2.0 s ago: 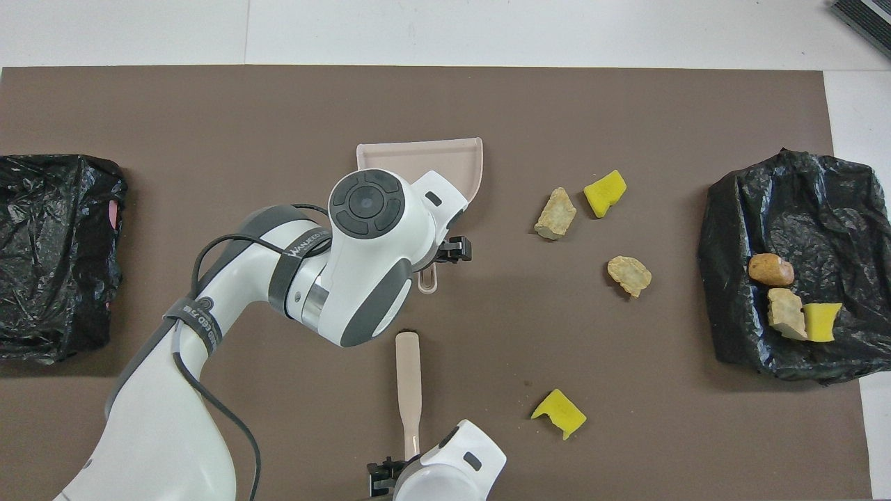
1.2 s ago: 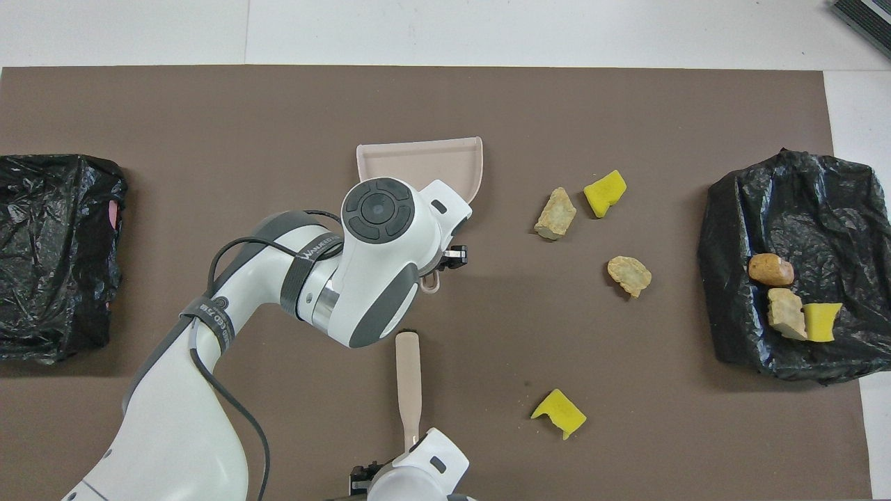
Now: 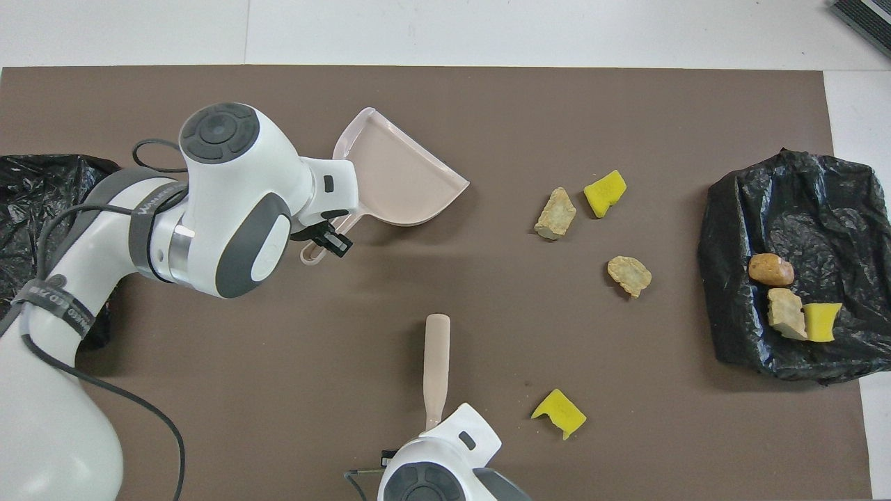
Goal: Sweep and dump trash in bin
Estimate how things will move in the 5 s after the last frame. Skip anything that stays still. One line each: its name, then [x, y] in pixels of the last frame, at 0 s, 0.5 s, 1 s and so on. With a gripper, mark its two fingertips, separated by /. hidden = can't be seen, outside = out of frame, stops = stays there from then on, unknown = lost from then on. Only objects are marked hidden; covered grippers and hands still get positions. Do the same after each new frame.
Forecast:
beige dustpan: [388, 181] [354, 180] [309, 235] [322, 269] [336, 291] [348, 301] stops
beige hand brush: [434, 404] [486, 398] [512, 451] [512, 472] [521, 465] [553, 369] [548, 320] [566, 283] [618, 254] [671, 240] [668, 239]
yellow and green sponge piece: [604, 192] [604, 192] [604, 192] [604, 192] [604, 192] [604, 192] [604, 192] [604, 192] [610, 189] [622, 183] [618, 184]
notched yellow sponge piece: [560, 412] [560, 412] [560, 412] [560, 412] [561, 409] hidden [515, 277] stops
robot's left gripper: [326, 243]/[312, 232] [256, 232]/[246, 217] [211, 260]/[208, 242] [236, 299]/[234, 280] [260, 324]/[257, 306] stops
robot's right gripper: [446, 454]/[430, 453] [481, 457]/[466, 448] [475, 488]/[466, 472] outside/[467, 489] [504, 459]/[495, 445] [510, 388]/[498, 377] [514, 367]/[500, 361] [574, 337]/[558, 337] [651, 283]/[636, 287] [704, 263]/[690, 269] [651, 274]/[637, 281]

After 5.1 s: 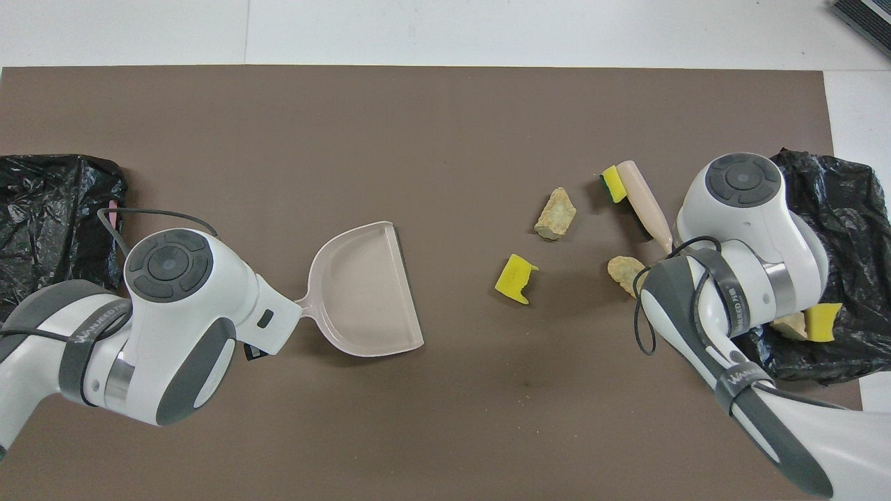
beige dustpan: [347, 294] [347, 294] [346, 291] [345, 289] [344, 289] [368, 294] [391, 299] stops
beige hand brush: [667, 239] [625, 248] [487, 293] [406, 316] [491, 296] [580, 302] [668, 308] [660, 328] [617, 334] [582, 339] [497, 351]
yellow and green sponge piece: [617, 184] [574, 192] [450, 228] [358, 253] [358, 253] [377, 256] [397, 259] stops
notched yellow sponge piece: [515, 277] [515, 277] [489, 302] hidden [479, 315] [483, 317] [487, 319] [487, 319] [487, 319] [477, 321] [443, 327]
croissant piece: [555, 214] [554, 214] [449, 263] [374, 285] [374, 285] [396, 287] [418, 289] stops
croissant piece: [629, 276] [629, 276] [629, 276] [629, 276] hidden hidden [629, 276] [618, 273] [572, 269] [536, 275] [457, 287]
robot's left gripper: [262, 325]/[257, 306] [262, 325]/[257, 306] [262, 324]/[257, 306] [261, 324]/[256, 306] [260, 324]/[255, 306] [277, 323]/[272, 305] [312, 339]/[306, 321] stops
robot's right gripper: [638, 277]/[625, 284] [549, 310]/[536, 315] [474, 341]/[460, 346] [417, 362]/[401, 365] [507, 345]/[491, 345] [618, 342]/[601, 342] [682, 350]/[665, 350] [683, 369]/[667, 370] [617, 376]/[602, 380] [553, 388]/[539, 392] [469, 392]/[454, 395]

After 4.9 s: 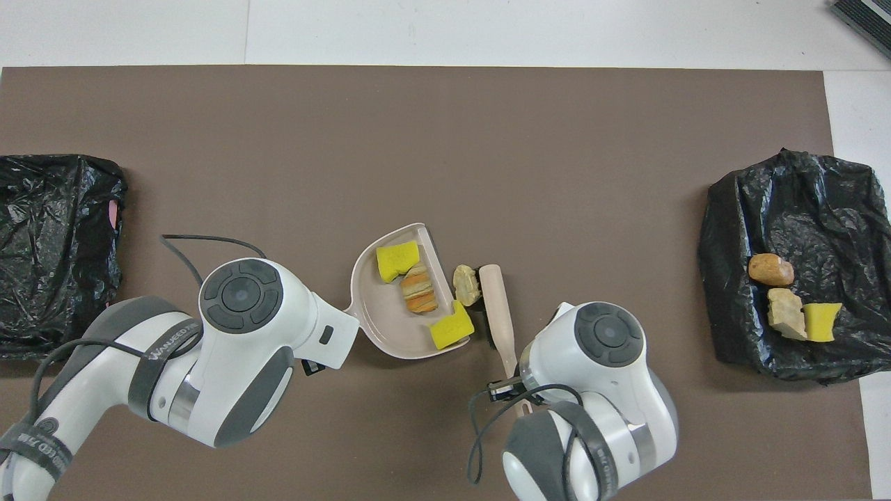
beige dustpan: [391, 299] [390, 299] [389, 294] [386, 282] [386, 277] [238, 174] [150, 175] [95, 189] [14, 249] [0, 266] [0, 277]
beige hand brush: [508, 349] [470, 354] [469, 357] [505, 357] [518, 359] [510, 376] [469, 391] [443, 398] [427, 408] stops
yellow and green sponge piece: [397, 259] [391, 262] [384, 258] [374, 248] [370, 244] [206, 146] [120, 147] [71, 159] [9, 205] hidden hidden
notched yellow sponge piece: [451, 326] [423, 331] [411, 325] [412, 308] [412, 302] [281, 189] [196, 193] [145, 212] [40, 279] [4, 294] hidden
croissant piece: [418, 289] [403, 294] [395, 290] [390, 277] [387, 271] [242, 168] [159, 171] [107, 184] [16, 240] hidden hidden
croissant piece: [466, 285] [434, 291] [420, 285] [419, 265] [418, 257] [269, 141] [187, 143] [141, 159] [50, 223] [10, 246] hidden
robot's left gripper: [312, 339]/[306, 321] [312, 339]/[305, 322] [315, 337]/[307, 321] [317, 331]/[305, 317] [270, 278]/[254, 268] [193, 257]/[174, 248] [85, 263]/[64, 254] outside outside outside outside
robot's right gripper: [485, 391]/[471, 394] [467, 400]/[453, 403] [515, 400]/[499, 403] [547, 413]/[530, 417] [563, 413]/[545, 416] [527, 426]/[510, 428] [484, 443]/[468, 445] [437, 457]/[422, 458] [435, 456]/[420, 458] [436, 455]/[418, 457] [448, 453]/[393, 458]

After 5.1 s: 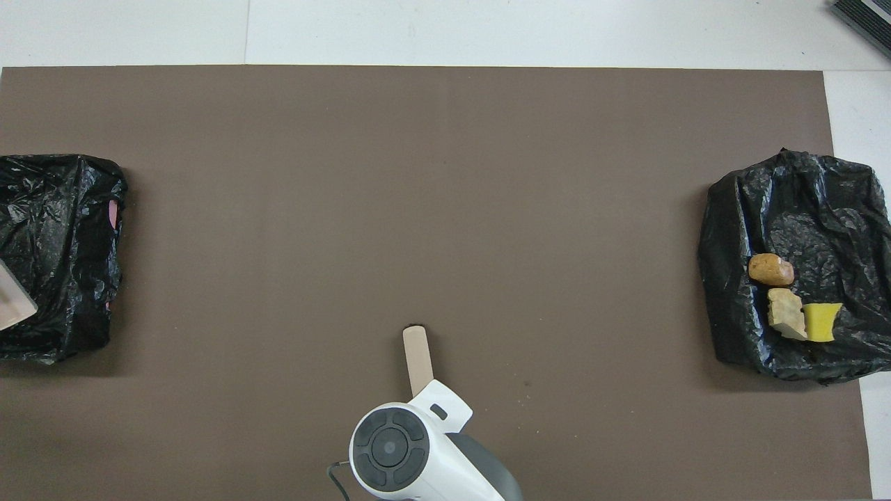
beige dustpan: [0, 278] [0, 299] hidden hidden hidden hidden hidden [119, 205] [286, 191] [381, 193] [415, 191]
croissant piece: hidden [14, 295] [41, 289] [45, 288] [45, 288] [45, 288] [45, 288] [45, 288] hidden [45, 288] [45, 288]
robot's left gripper: outside outside outside outside outside outside outside [15, 301]/outside [258, 287]/[237, 279] [389, 280]/[370, 277] [406, 267]/[388, 264]
robot's right gripper: [447, 453]/[391, 459] [469, 433]/[404, 439] [529, 386]/[459, 402] [630, 326]/[559, 342] [710, 290]/[638, 310] [792, 262]/[717, 273] [840, 248]/[764, 252] [842, 236]/[765, 239] [846, 241]/[766, 241] stops

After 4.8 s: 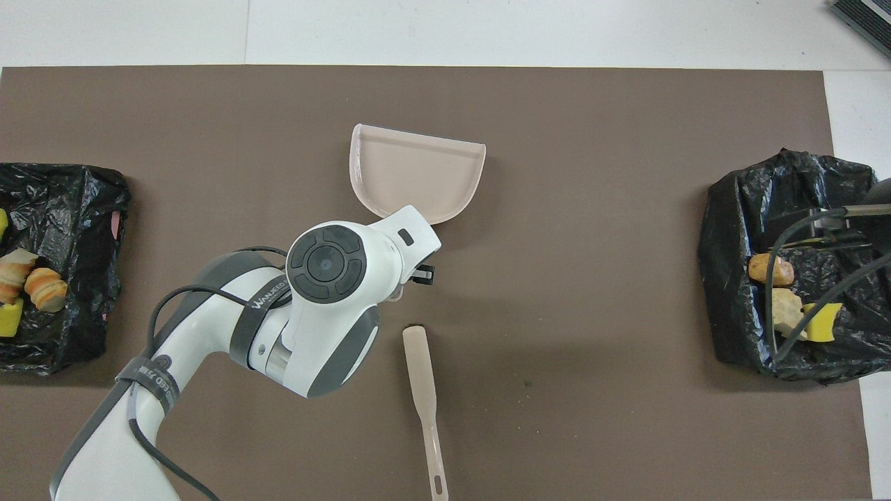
robot's left gripper: [406, 269]/[387, 266] [412, 267]/[394, 265] [419, 271]/[401, 269] [432, 265]/[388, 261] [367, 243]/[312, 246] [275, 264]/[216, 266] [213, 279]/[154, 284] [107, 282]/[47, 284] [36, 259]/outside [22, 255]/outside [47, 252]/outside

